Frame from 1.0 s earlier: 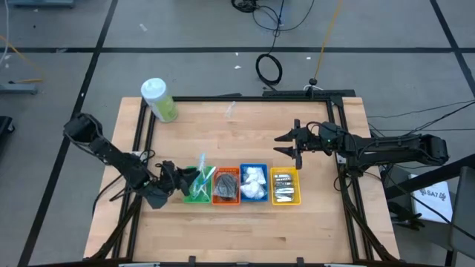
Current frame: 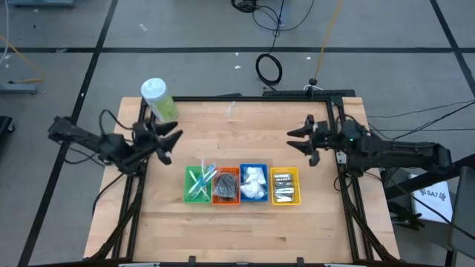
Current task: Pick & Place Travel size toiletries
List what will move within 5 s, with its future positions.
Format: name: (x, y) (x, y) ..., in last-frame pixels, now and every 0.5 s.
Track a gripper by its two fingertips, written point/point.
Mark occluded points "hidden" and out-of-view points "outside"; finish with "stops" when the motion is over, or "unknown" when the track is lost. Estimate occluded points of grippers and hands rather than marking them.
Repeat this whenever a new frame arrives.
robot's left gripper: (180, 123)/(184, 131) (182, 115)/(184, 119) (182, 127)/(183, 128) (189, 137)/(189, 139) (191, 144)/(191, 145) stops
robot's right gripper: (286, 141)/(285, 134) (301, 142)/(300, 135) (306, 143)/(305, 135) (305, 144)/(304, 136) (299, 149)/(298, 142) (299, 152)/(299, 145) (295, 152)/(295, 146) stops

